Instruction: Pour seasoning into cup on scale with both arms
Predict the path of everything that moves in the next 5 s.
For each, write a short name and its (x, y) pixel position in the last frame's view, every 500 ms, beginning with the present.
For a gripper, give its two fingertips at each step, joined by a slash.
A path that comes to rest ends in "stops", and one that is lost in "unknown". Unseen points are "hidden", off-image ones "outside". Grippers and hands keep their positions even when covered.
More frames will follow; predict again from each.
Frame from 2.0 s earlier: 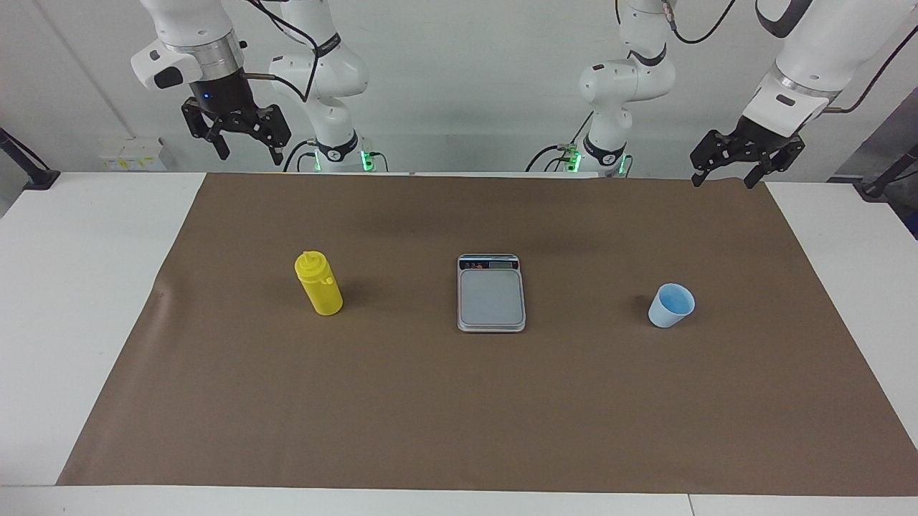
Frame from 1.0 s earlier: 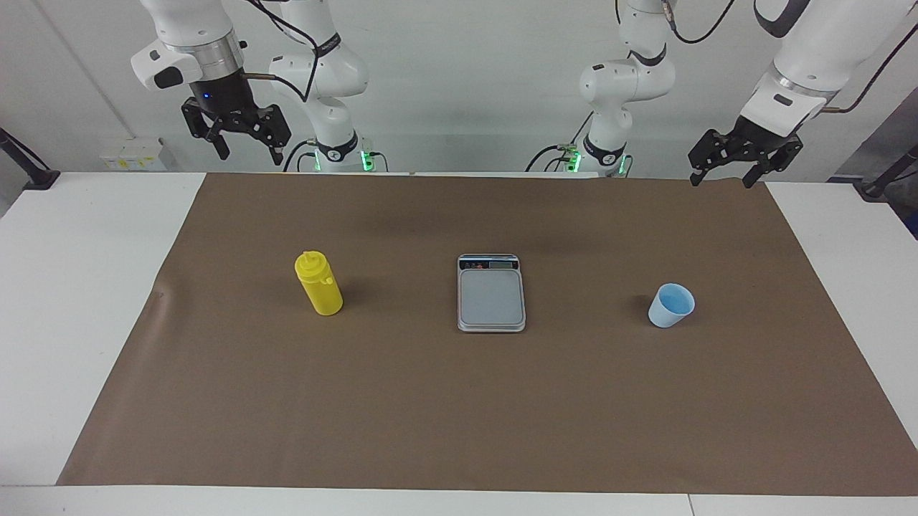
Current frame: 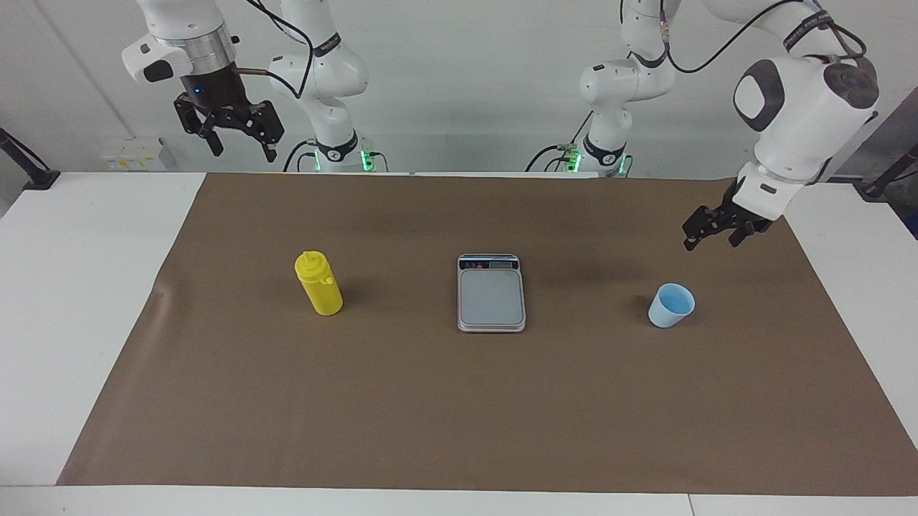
blue cup: (670, 305) (670, 305) (670, 305) (670, 306) (670, 305) (661, 286) (553, 267) (498, 282) stops
robot's left gripper: (692, 248)/(734, 243) (679, 290)/(716, 283) (674, 301)/(708, 293) (672, 307)/(696, 301) (689, 309)/(690, 309) (678, 286)/(679, 286) (569, 270)/(570, 269) (512, 284)/(514, 284) (508, 289)/(509, 289) (505, 293)/(519, 290) (567, 277)/(610, 269)
robot's right gripper: (220, 153)/(270, 158) (219, 152)/(269, 158) (217, 154)/(267, 159) (217, 178)/(267, 184) (222, 195)/(274, 201) (230, 197)/(281, 203) (243, 192)/(293, 198) (249, 191)/(299, 196) (252, 191)/(301, 196) (253, 191)/(302, 196) (248, 198)/(299, 197)

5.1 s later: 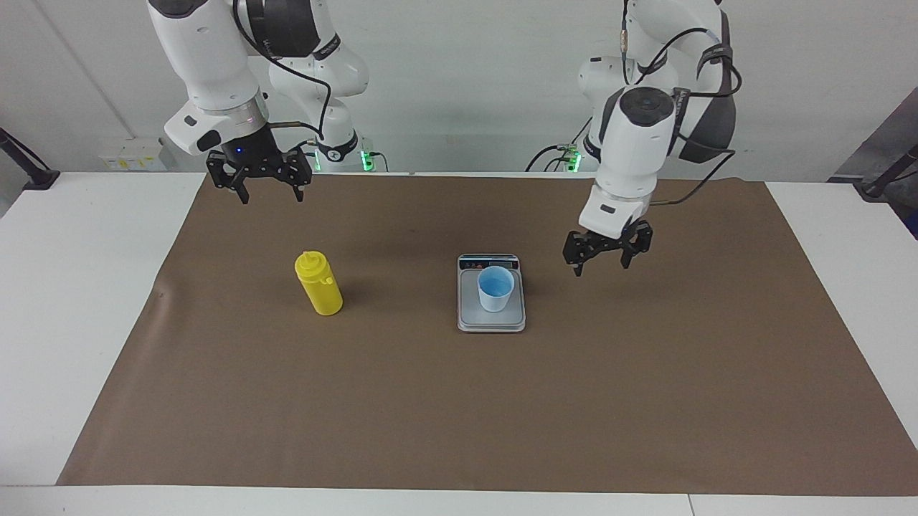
yellow squeeze bottle: (318, 282) (318, 282) (318, 282) (318, 282) (318, 282) (318, 282) (318, 282) (322, 285) (324, 288) (357, 294) (396, 298)
robot's left gripper: (580, 274)/(624, 266) (656, 226)/(704, 223) (686, 198)/(735, 197) (688, 192)/(737, 191) (690, 182)/(740, 181) stops
robot's right gripper: (247, 200)/(298, 198) (236, 221)/(284, 207) (243, 243)/(286, 220) (246, 257)/(282, 230) (248, 266)/(281, 237) (270, 287)/(298, 256) (294, 297)/(320, 266) (316, 307)/(341, 277) (326, 309)/(344, 289) (353, 320)/(372, 300) (384, 325)/(399, 308)

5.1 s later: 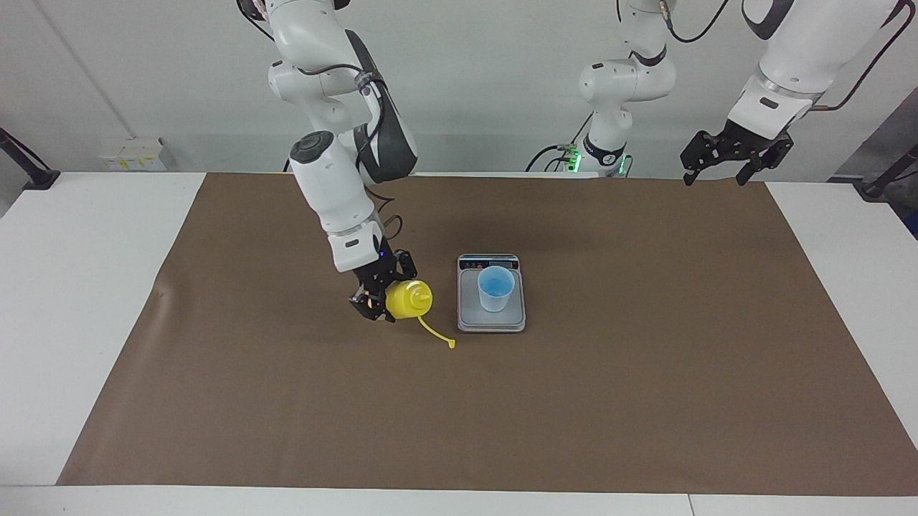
yellow squeeze bottle: (407, 300) (418, 293) (422, 299) (439, 302) (439, 301) (442, 298) (442, 298) (441, 296) (437, 291) (411, 289) (381, 287)
robot's right gripper: (390, 323)/(405, 306) (411, 314)/(423, 298) (415, 322)/(420, 308) (434, 325)/(431, 311) (436, 322)/(430, 310) (440, 320)/(432, 308) (441, 319)/(432, 307) (440, 317)/(432, 306) (435, 312)/(429, 301) (410, 314)/(412, 301) (374, 307)/(386, 294)

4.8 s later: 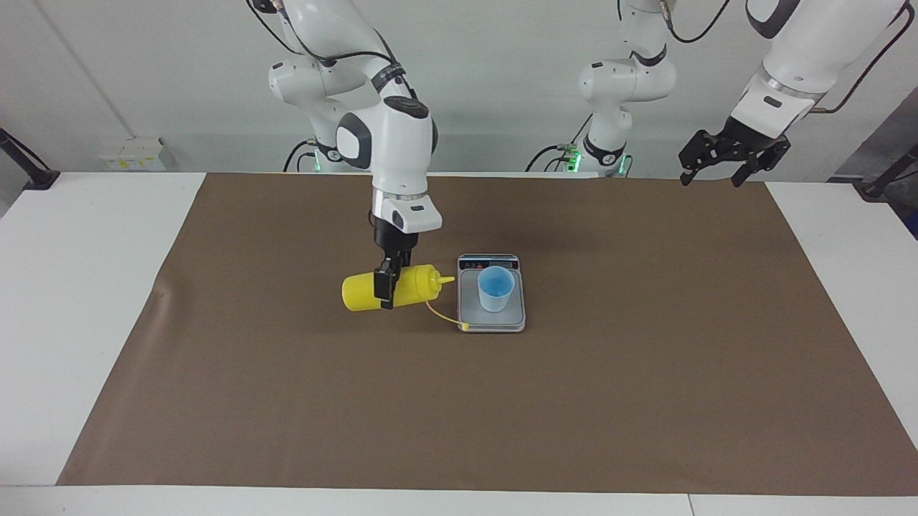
yellow squeeze bottle: (393, 288) (358, 284) (318, 289) (316, 291) stops
robot's right gripper: (386, 310)/(394, 296) (353, 306)/(368, 291) (316, 314)/(332, 297) (311, 316)/(330, 300) (316, 314)/(336, 301) (318, 313)/(338, 300) (305, 312)/(342, 289) (303, 309)/(339, 287) (286, 307)/(324, 289) (275, 306)/(314, 290) (238, 304)/(277, 289)

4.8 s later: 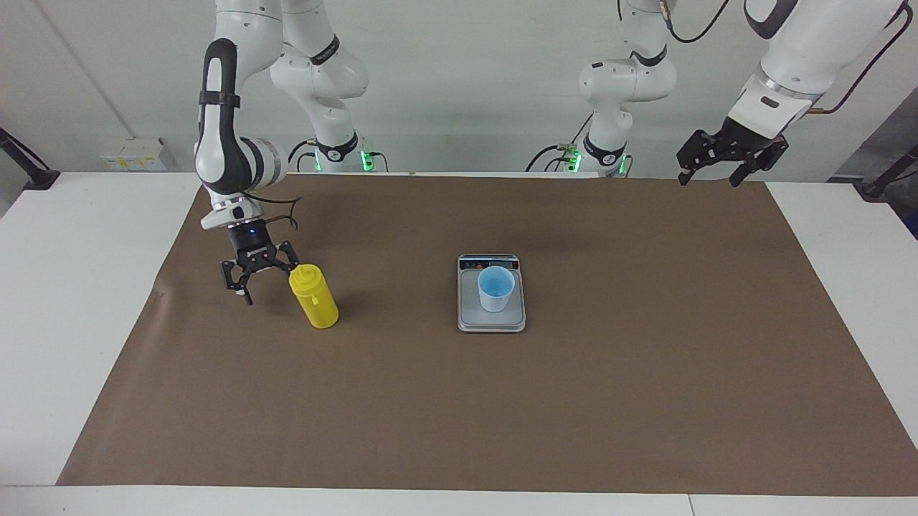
robot's right gripper: (254, 305)/(293, 289) (213, 304)/(253, 288) (185, 310)/(223, 292) (160, 308)/(197, 285) (180, 290)/(218, 262) (202, 264)/(249, 240) (244, 239)/(294, 227) (264, 220)/(314, 216) (260, 213)/(310, 211) (254, 209)/(304, 208) (246, 207)/(296, 206)

